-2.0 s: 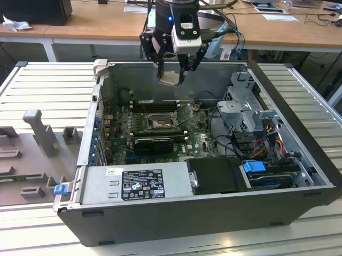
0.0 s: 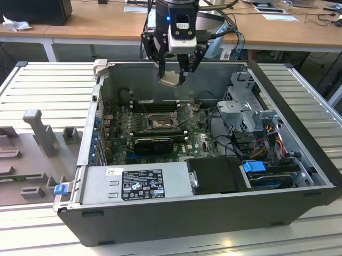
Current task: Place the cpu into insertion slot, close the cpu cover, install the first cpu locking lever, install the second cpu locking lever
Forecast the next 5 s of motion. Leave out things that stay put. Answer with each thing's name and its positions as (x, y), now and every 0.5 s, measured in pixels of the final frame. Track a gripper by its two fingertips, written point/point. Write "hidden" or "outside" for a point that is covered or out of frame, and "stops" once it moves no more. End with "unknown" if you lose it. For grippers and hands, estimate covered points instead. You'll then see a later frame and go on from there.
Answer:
gripper: (180, 83)/(163, 78) (180, 84)/(164, 77) (180, 84)/(165, 77) (180, 86)/(165, 79) (180, 87)/(166, 80) (180, 88)/(167, 80) (180, 89)/(167, 80) (180, 89)/(168, 80) stops

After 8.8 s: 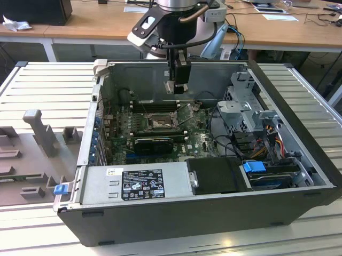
silver CPU chip: (176, 87) (176, 88) (176, 89) (176, 90) (176, 91) (176, 92) (176, 94) (176, 96) (175, 97) (175, 99) (175, 101)
gripper: (178, 94)/(174, 82) (178, 94)/(175, 83) (177, 95)/(175, 83) (177, 96)/(175, 85) (177, 98)/(175, 86) (177, 99)/(175, 88) (177, 101)/(174, 89) (176, 102)/(174, 91) (176, 104)/(174, 92) (176, 106)/(174, 94) (176, 108)/(174, 96)

